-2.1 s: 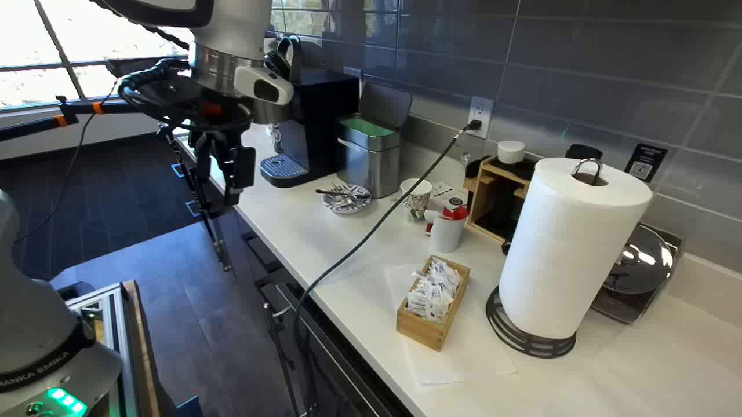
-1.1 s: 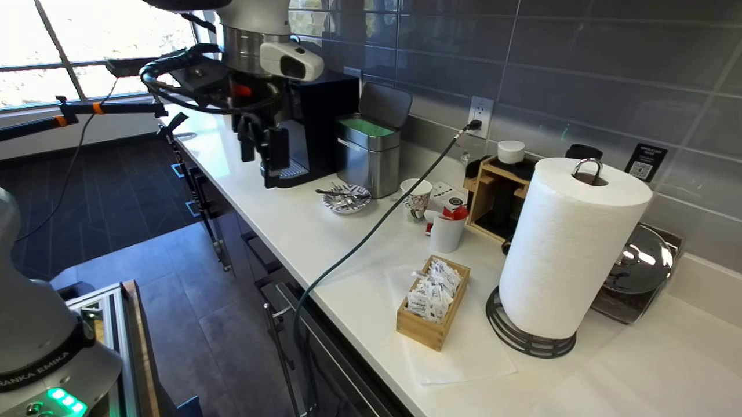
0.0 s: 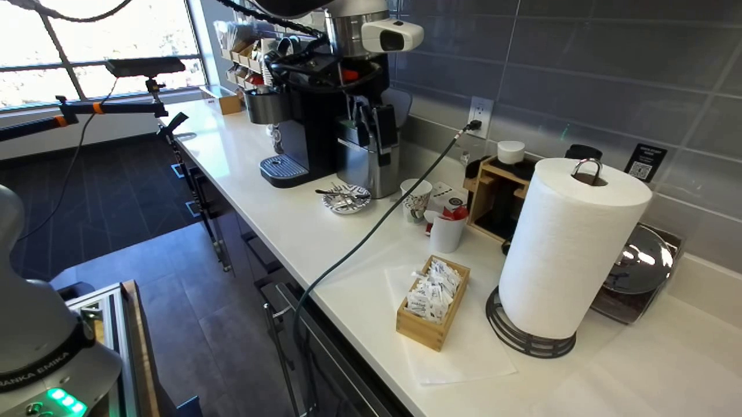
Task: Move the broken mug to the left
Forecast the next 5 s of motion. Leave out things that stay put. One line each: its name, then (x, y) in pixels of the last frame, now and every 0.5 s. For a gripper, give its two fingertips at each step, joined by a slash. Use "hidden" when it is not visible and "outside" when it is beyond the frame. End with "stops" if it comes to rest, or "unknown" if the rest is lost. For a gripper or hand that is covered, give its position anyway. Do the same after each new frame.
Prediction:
gripper: (385, 165)/(366, 147) (409, 161)/(392, 139) (432, 182)/(416, 161) (455, 206)/(438, 188) (474, 204)/(451, 190) (474, 213)/(449, 200) (476, 227)/(459, 215) (470, 221)/(467, 219) (463, 220)/(461, 219) (459, 226)/(457, 224) (465, 232)/(463, 230)

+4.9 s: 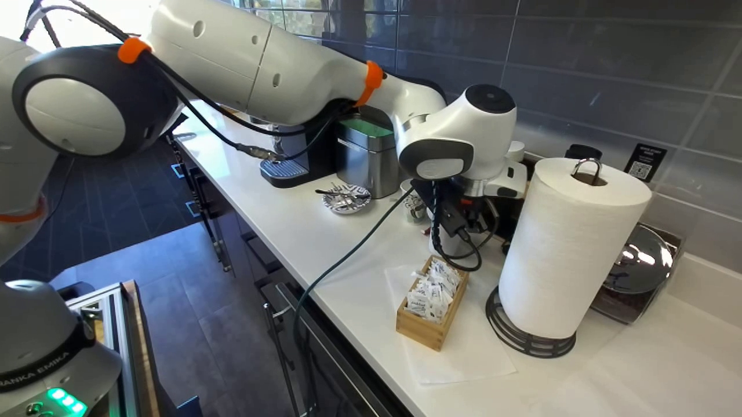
white broken mug: (445, 232) (440, 223) (436, 214) (421, 208) (400, 204) (381, 198) (367, 186) (357, 176) (349, 168) (348, 170) (339, 170)
gripper: (463, 231)/(461, 229) (465, 225)/(463, 223) (453, 216)/(451, 214) (432, 209)/(430, 207) (415, 201)/(413, 199) (397, 187)/(394, 185) (382, 175)/(380, 174) (371, 164)/(369, 163) (362, 155)/(359, 153) (362, 158)/(360, 157) (354, 159)/(352, 158)

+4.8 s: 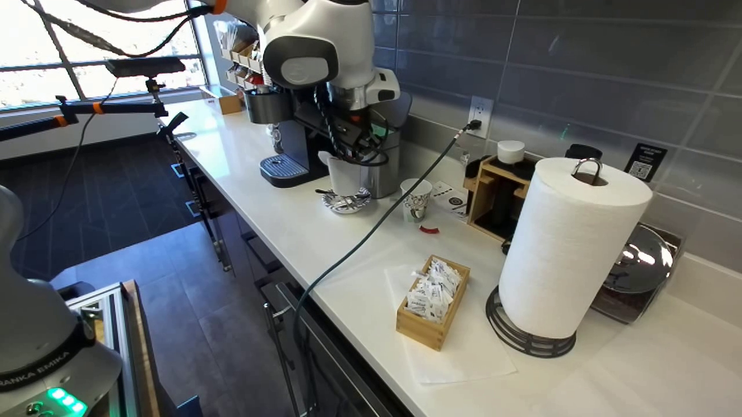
white broken mug: (344, 173) (330, 167) (323, 162) (316, 158) (311, 154) (310, 157) (304, 162) (304, 167) (304, 172) (305, 175) (306, 178)
gripper: (359, 161)/(357, 160) (345, 154)/(343, 153) (331, 146)/(329, 145) (325, 140)/(322, 140) (325, 138)/(323, 137) (324, 142)/(322, 142) (318, 147)/(315, 147) (318, 151)/(316, 151) (317, 156)/(315, 156) (318, 160)/(316, 160) (319, 164)/(316, 164)

